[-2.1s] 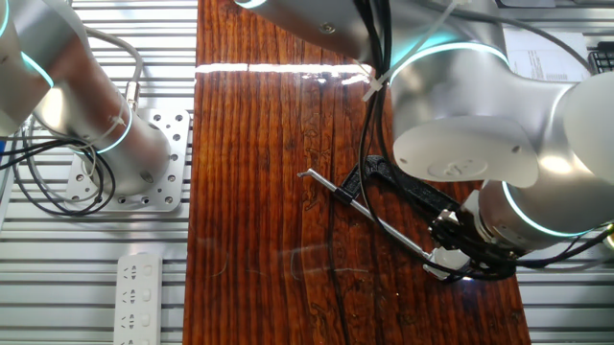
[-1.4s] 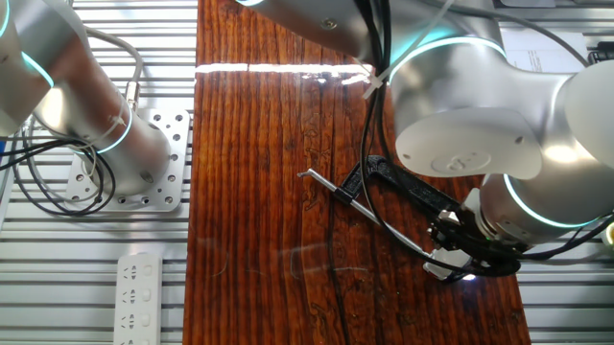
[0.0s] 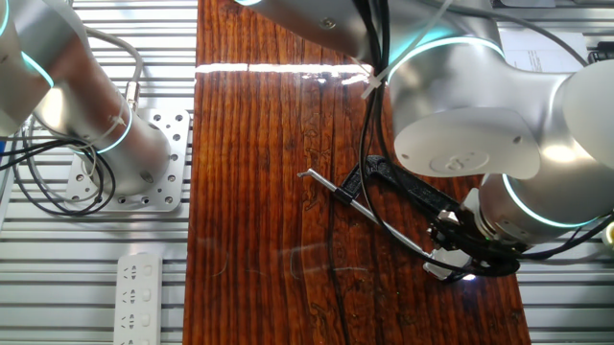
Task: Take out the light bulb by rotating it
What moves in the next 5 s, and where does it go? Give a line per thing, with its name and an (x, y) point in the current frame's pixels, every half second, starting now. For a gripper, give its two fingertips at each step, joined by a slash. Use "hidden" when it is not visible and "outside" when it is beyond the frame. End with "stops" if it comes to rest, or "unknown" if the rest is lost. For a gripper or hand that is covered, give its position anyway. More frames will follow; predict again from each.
white light bulb: (451, 260) (451, 260) (454, 251) (456, 245) (462, 244) (466, 242) (474, 244) (479, 241) (480, 239) (470, 263) (478, 270)
gripper: (443, 248)/(466, 262) (443, 249)/(467, 262) (443, 254)/(469, 259) (443, 257)/(469, 254) (446, 260)/(468, 249) (449, 261)/(469, 245) (456, 259)/(474, 242) (460, 255)/(480, 241) (462, 255)/(485, 244) (460, 271)/(487, 265) (476, 280)/(506, 281)

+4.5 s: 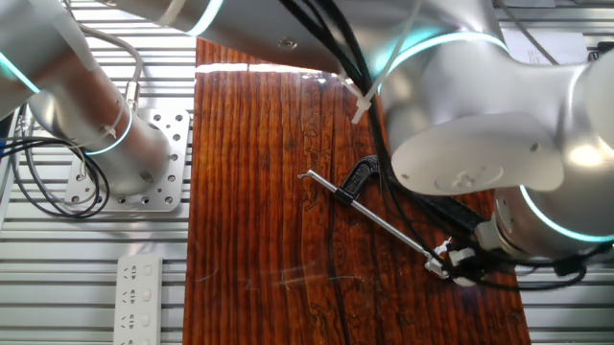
white light bulb: (470, 263) (478, 270) (485, 278) (488, 283) (489, 287) (489, 291) (484, 296) (482, 297) (482, 296) (480, 282) hidden
gripper: (459, 269)/(486, 263) (474, 280)/(504, 280) (479, 280)/(509, 288) (478, 281)/(506, 297) (483, 279)/(505, 301) (483, 276)/(500, 301) (477, 275)/(490, 301) (473, 276)/(484, 302) (472, 276)/(484, 302) (473, 276)/(484, 302) (477, 278)/(484, 305)

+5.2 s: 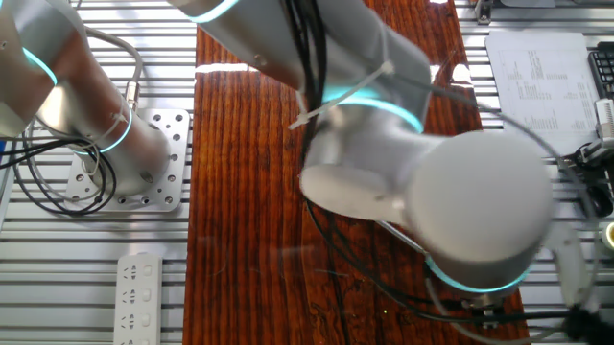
gripper: (479, 278)/(486, 306) (498, 287)/(506, 315) (495, 287)/(502, 314) (495, 287)/(502, 314) (494, 287)/(502, 314) (494, 288)/(502, 314) (494, 289)/(502, 316) (494, 287)/(503, 318) (493, 284)/(505, 321) stops

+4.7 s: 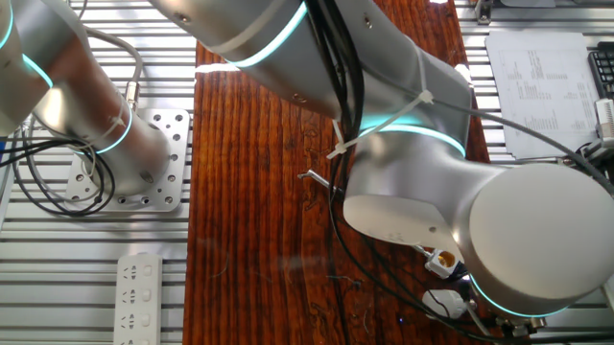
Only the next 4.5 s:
gripper: (495, 283)/(508, 320) (496, 282)/(508, 320) (497, 281)/(510, 319) (501, 285)/(511, 313) (499, 286)/(509, 311) (500, 286)/(509, 311) (502, 291)/(507, 304) (504, 297)/(504, 297) stops

